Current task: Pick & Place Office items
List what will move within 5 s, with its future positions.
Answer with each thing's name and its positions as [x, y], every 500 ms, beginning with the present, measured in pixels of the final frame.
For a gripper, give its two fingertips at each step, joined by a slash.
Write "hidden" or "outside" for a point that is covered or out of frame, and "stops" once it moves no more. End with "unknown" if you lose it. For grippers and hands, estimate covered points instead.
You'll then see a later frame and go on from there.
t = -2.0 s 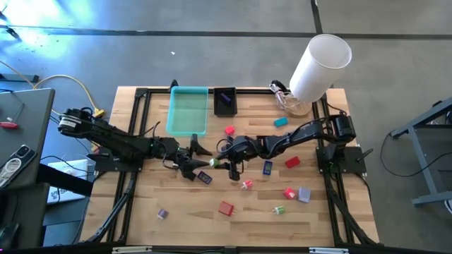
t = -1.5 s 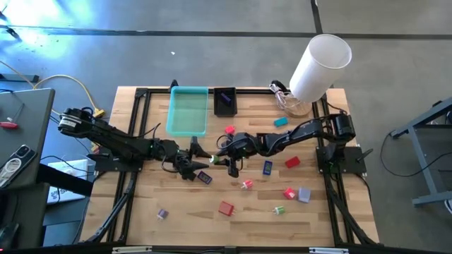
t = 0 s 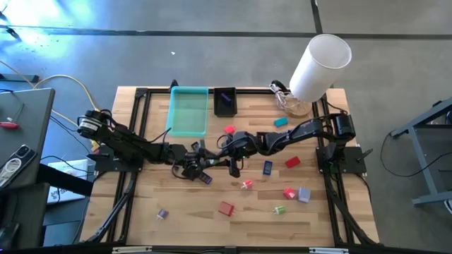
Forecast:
green and white charger: [213, 162] [214, 164] [203, 144] [196, 114] [183, 99] [183, 99] [186, 102] hidden hidden hidden [188, 109]
robot's left gripper: [220, 159]/[218, 164] [218, 161]/[217, 165] [204, 140]/[206, 145] [192, 104]/[197, 108] [182, 97]/[186, 99] [181, 100]/[186, 102] [183, 100]/[189, 102] [188, 100]/[193, 103] [188, 100]/[193, 104] [187, 98]/[195, 104] [202, 116]/[206, 126]
robot's right gripper: [216, 164]/[215, 159] [219, 167]/[218, 156] [231, 165]/[232, 153] [233, 173]/[233, 161] stops

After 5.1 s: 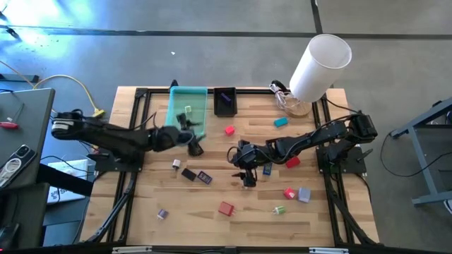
black eraser: [189, 174] [189, 174] [189, 174] [189, 174] [189, 174] [189, 174] [191, 172] [194, 173] [201, 168] [208, 160] [216, 151]
robot's left gripper: [204, 126]/[207, 136] [198, 163]/[195, 173] [191, 169]/[189, 179] [191, 169]/[189, 179] [188, 167]/[185, 177] [188, 169]/[185, 178] [190, 170]/[187, 179] [189, 173]/[188, 177] [198, 167]/[197, 169] [212, 159]/[213, 161] [214, 152]/[214, 154]
robot's right gripper: [232, 176]/[231, 163] [232, 179]/[231, 166] [232, 178]/[230, 166] [232, 179]/[230, 166] [232, 179]/[230, 167] [231, 179]/[229, 167] [230, 179]/[229, 166] [230, 179]/[229, 166] [228, 179]/[226, 166] [220, 166]/[221, 153] [219, 158]/[221, 145]

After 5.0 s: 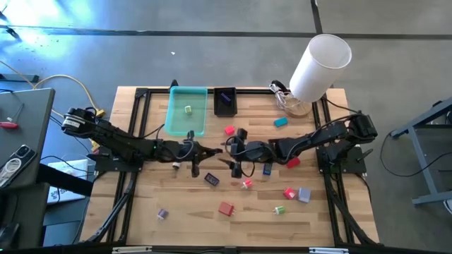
black eraser: [216, 151] [217, 151] [217, 150] [219, 147] [224, 139] [226, 114] [224, 102] stops
robot's right gripper: [219, 158]/[221, 145] [217, 157]/[219, 146] [217, 153]/[218, 148] [217, 151]/[218, 149] [226, 142]/[227, 140] [230, 112]/[231, 110] [228, 102]/[229, 100] [226, 99]/[227, 97] stops

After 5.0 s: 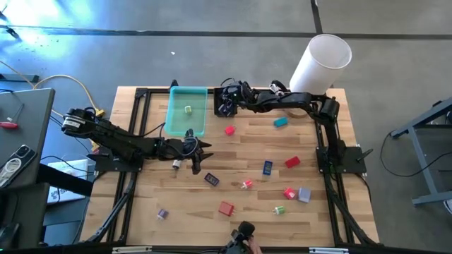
robot's left gripper: [212, 146]/[214, 154] [212, 146]/[214, 154] [212, 147]/[213, 154] [211, 147]/[213, 155] [211, 146]/[213, 154] [211, 147]/[213, 155] [210, 148]/[211, 156] [209, 153]/[210, 160] stops
robot's right gripper: [224, 98]/[228, 94] [221, 98]/[226, 91] [250, 130]/[253, 122] [268, 147]/[272, 139] [239, 150]/[239, 141] [231, 140]/[231, 132] [227, 136]/[227, 128] [230, 132]/[230, 124] [230, 132]/[230, 124] [231, 136]/[230, 128] [231, 138]/[231, 131]

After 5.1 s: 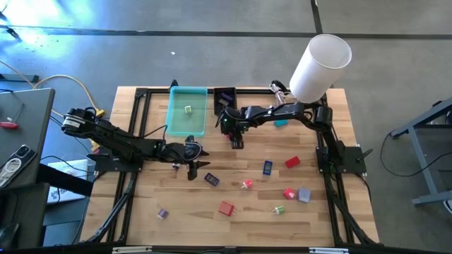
pinkish-red cube charger: [230, 135] hidden hidden hidden hidden hidden hidden [255, 165] [232, 172] [224, 173] [222, 171]
robot's left gripper: [209, 156]/[210, 163] [209, 158]/[208, 167] [209, 159]/[209, 167] [211, 158]/[210, 167] [212, 156]/[210, 172] [213, 162]/[210, 178] [214, 164]/[209, 179] [216, 165]/[211, 175] [215, 170]/[211, 177] [216, 166]/[212, 177] [219, 162]/[215, 175]
robot's right gripper: [231, 138]/[231, 132] [233, 152]/[233, 147] [242, 164]/[242, 158] [254, 163]/[253, 157] [264, 157]/[264, 151] [272, 154]/[273, 148] [279, 152]/[281, 146] [252, 170]/[251, 164] [233, 177]/[231, 171] [222, 176]/[220, 171] [222, 175]/[221, 170]

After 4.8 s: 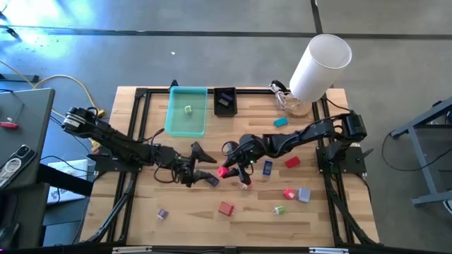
pinkish-red cube charger: [222, 171] [222, 171] [224, 171] [224, 171] [224, 171] [223, 171] [222, 171] [213, 146] [204, 122] [198, 100] [193, 100]
robot's left gripper: [217, 163]/[214, 176] [223, 164]/[219, 178] [226, 167]/[221, 179] [229, 168]/[224, 180] [228, 169]/[225, 178] [227, 171]/[225, 177] [225, 170]/[224, 177] [220, 158]/[221, 166] [201, 113]/[206, 119] [195, 96]/[200, 101] [190, 96]/[195, 99]
robot's right gripper: [223, 175]/[221, 170] [223, 176]/[221, 170] [224, 176]/[222, 170] [223, 176]/[222, 170] [224, 176]/[222, 170] [224, 176]/[222, 170] [222, 174]/[221, 163] [230, 166]/[230, 156] [237, 164]/[240, 153] [240, 168]/[243, 158] [239, 168]/[243, 158]

